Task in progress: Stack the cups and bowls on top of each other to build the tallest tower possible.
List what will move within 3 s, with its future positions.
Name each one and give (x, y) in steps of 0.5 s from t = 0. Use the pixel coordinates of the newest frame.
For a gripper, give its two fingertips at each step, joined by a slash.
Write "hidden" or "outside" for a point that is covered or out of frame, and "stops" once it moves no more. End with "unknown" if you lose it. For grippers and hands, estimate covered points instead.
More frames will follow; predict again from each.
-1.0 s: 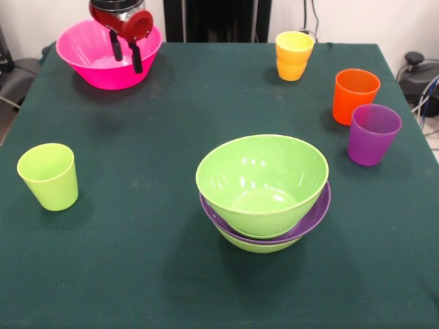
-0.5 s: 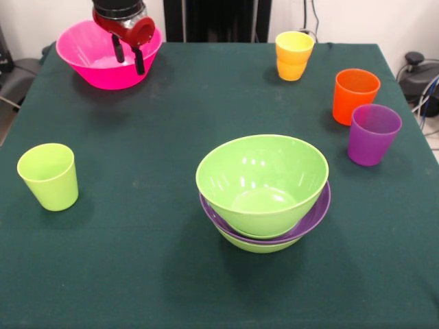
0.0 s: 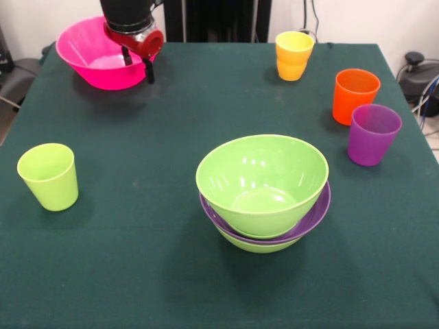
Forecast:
pink plastic bowl: (108, 53) (106, 53) (104, 54) (104, 54) (103, 55) (100, 55) (96, 57)
gripper: (149, 83)/(134, 74) (150, 85)/(135, 77) (152, 85)/(138, 76) (151, 85)/(138, 77) (139, 80)/(136, 78) (132, 77)/(130, 76) (125, 74)/(124, 73)

